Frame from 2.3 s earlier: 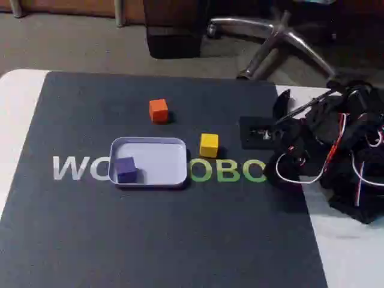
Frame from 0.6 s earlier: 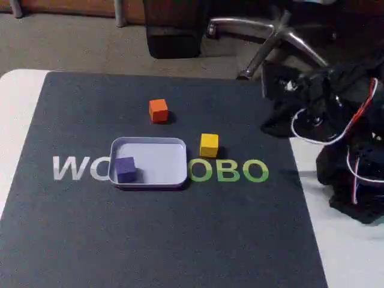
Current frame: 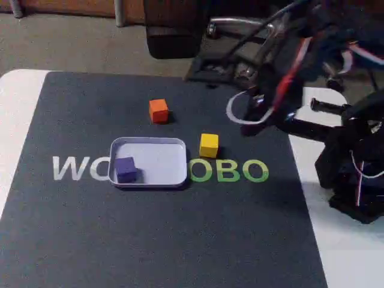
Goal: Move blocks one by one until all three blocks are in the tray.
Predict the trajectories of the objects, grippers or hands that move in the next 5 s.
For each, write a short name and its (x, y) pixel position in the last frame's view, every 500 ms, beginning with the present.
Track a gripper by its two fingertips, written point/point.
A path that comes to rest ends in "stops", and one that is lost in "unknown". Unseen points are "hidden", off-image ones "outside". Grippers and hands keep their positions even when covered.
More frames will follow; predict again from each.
yellow block: (209, 146) (209, 146) (209, 146) (209, 146) (209, 146) (209, 145) (209, 145) (209, 142) (195, 138) (178, 150) (163, 165)
gripper: (241, 135)/(241, 136) (225, 129)/(224, 133) (225, 128)/(225, 138) (220, 132)/(221, 147) (210, 138)/(211, 154) (205, 134)/(206, 151) (205, 136)/(206, 153) (202, 137)/(204, 150) (191, 133)/(191, 145) (172, 142)/(173, 156) (165, 141)/(165, 163)

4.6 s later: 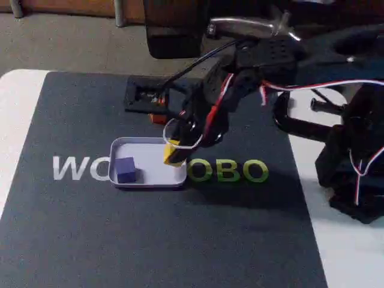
yellow block: (175, 153) (160, 167) stops
gripper: (169, 146)/(169, 160) (162, 136)/(161, 158) (149, 99)/(143, 119) (158, 75)/(153, 93) (165, 90)/(164, 107) (165, 84)/(168, 102) (163, 89)/(167, 107) (160, 98)/(165, 116) (153, 101)/(155, 119) (154, 102)/(157, 120) (156, 107)/(158, 118)

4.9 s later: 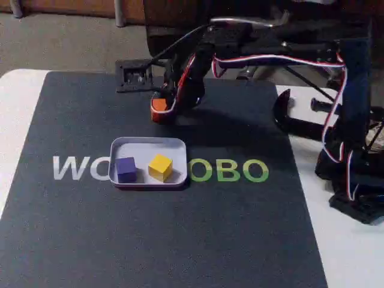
orange block: (160, 110) (160, 101) (154, 134) (149, 142) (141, 147) (137, 148) stops
gripper: (157, 106)/(159, 119) (158, 98)/(159, 112) (151, 130)/(156, 145) (147, 130)/(152, 145) (146, 126)/(152, 147) (170, 100)/(175, 123) (219, 121)/(219, 122) (243, 152)/(243, 152) (248, 163)/(248, 163) (264, 171)/(264, 171) (264, 171)/(264, 171)

